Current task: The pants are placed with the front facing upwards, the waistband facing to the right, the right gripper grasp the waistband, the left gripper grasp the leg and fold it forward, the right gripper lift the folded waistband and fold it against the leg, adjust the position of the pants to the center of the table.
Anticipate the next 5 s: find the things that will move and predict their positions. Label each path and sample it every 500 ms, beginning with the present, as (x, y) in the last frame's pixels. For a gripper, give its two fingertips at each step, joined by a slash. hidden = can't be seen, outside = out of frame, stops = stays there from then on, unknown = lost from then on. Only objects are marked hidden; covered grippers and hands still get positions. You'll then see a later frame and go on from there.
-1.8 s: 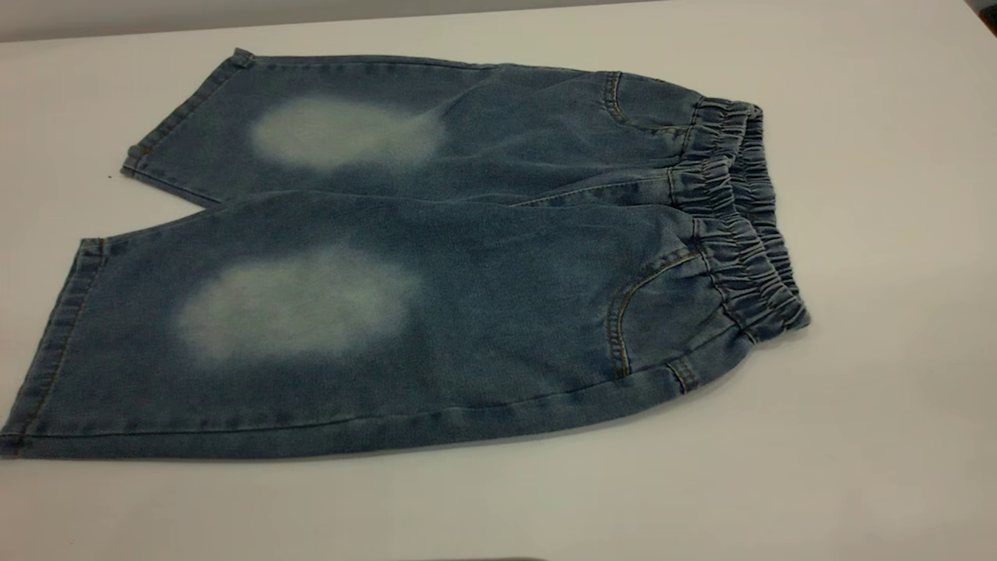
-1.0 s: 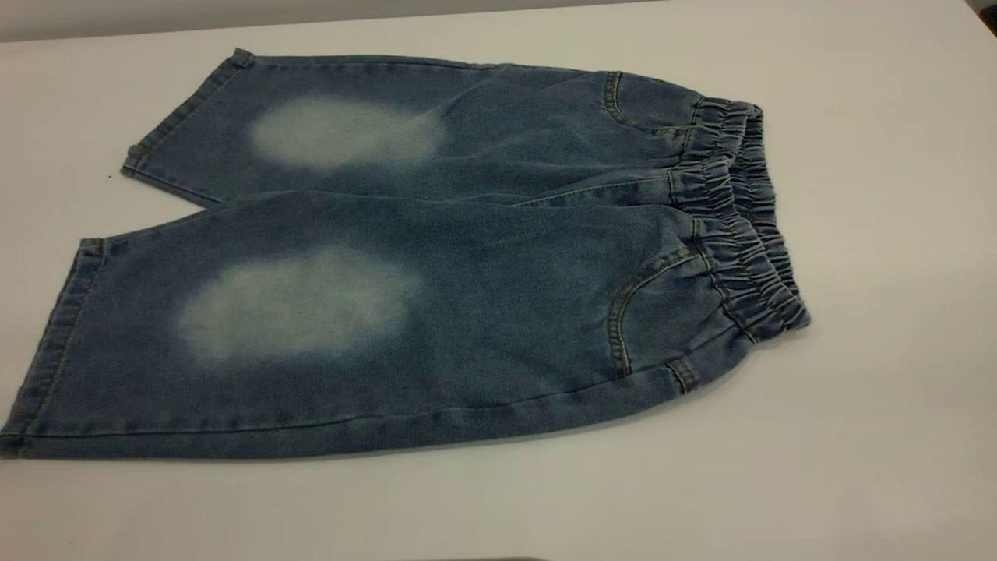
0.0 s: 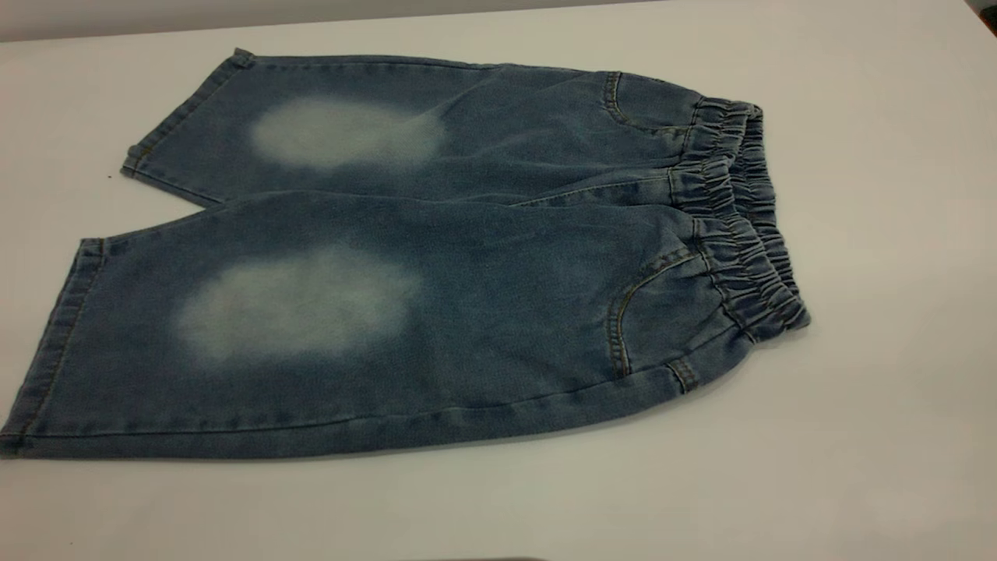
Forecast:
robot's left gripper: outside outside outside outside outside/(47, 131) outside/(51, 123) outside/(51, 123) outside/(52, 130) outside outside/(26, 387) (26, 389)/(72, 419)
robot's right gripper: outside outside outside (860, 218)/(926, 245) (782, 239)/(831, 282) (751, 291)/(793, 335) (744, 277)/(775, 311) (769, 295)/(771, 298) (741, 267)/(743, 270) (736, 260)/(738, 263) (735, 260)/(738, 262)

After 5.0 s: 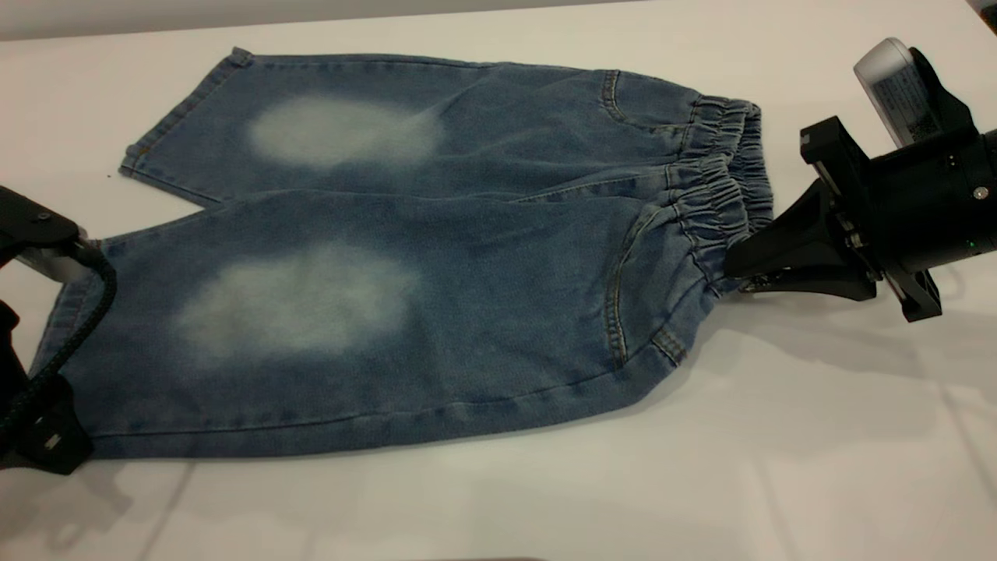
blue denim pants: (407, 259) (403, 258) (399, 257) (406, 247) (427, 224) (452, 203) (491, 188) (531, 174) (547, 174) (551, 182) (553, 187)
robot's left gripper: (26, 389)/(72, 419) (37, 384)/(83, 413) (60, 393)/(66, 397) outside/(5, 322) outside outside outside (135, 6)/(142, 9) (217, 15)/(224, 18) (224, 9)/(263, 21) (223, 12)/(264, 22)
robot's right gripper: (735, 260)/(738, 262) (735, 260)/(738, 263) (733, 263)/(735, 266) (760, 243)/(761, 246) (819, 215)/(820, 220) (864, 97)/(865, 103) (891, 79)/(893, 84) (902, 75)/(903, 80) (873, 98)/(875, 103) (843, 70)/(864, 133) (824, 150)/(860, 226)

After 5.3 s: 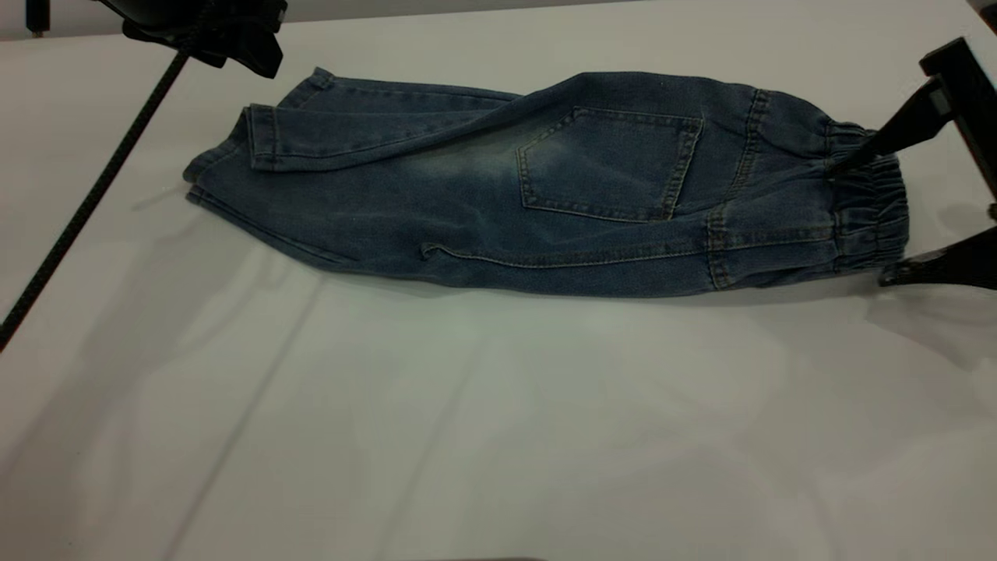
blue denim pants: (553, 187) (558, 183) (540, 173) (517, 171) (524, 192) (528, 206) (522, 206) (515, 203) (517, 200) (504, 199) (486, 221)
robot's left gripper: (226, 13)/(267, 22) (240, 32)/(280, 41) (350, 93)/(387, 109) (495, 197)/(528, 220) (588, 220)/(622, 249) (469, 57)/(507, 80) (359, 158)/(394, 178) (363, 220)/(396, 240) outside outside outside
robot's right gripper: (836, 178)/(874, 252) (825, 181)/(860, 247) (814, 150)/(816, 156) (780, 17)/(781, 24) outside outside outside outside outside outside (421, 87)/(434, 91)

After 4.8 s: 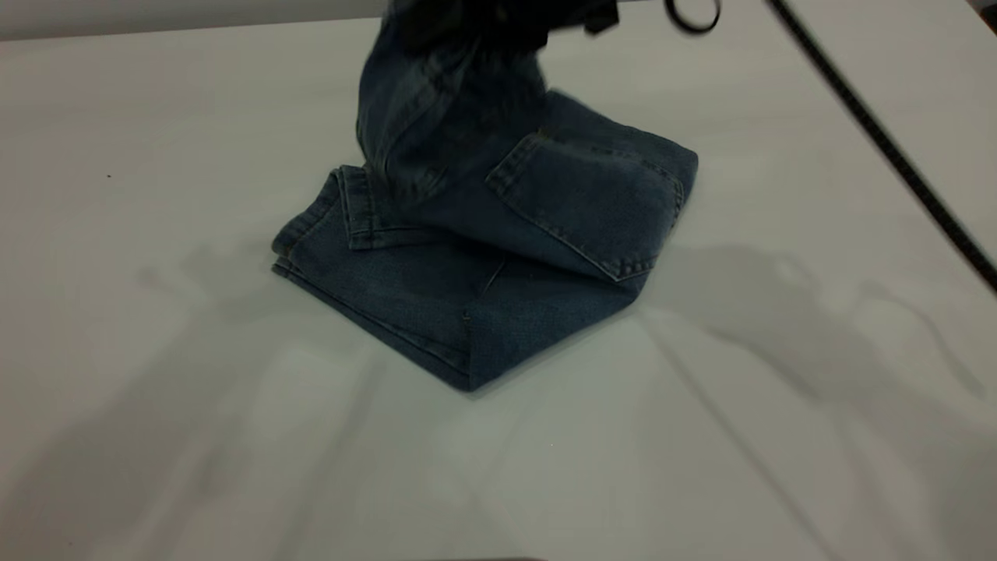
blue denim pants: (488, 215) (485, 227) (466, 228) (466, 228) (466, 231) (463, 242) (473, 265) stops
robot's right gripper: (419, 30)/(424, 32) (367, 54)/(419, 76) (264, 87)/(345, 101) (340, 104)/(419, 122) (375, 211)/(434, 245) (374, 276)/(447, 283) (416, 322)/(481, 282) (320, 157)/(390, 118) outside outside outside

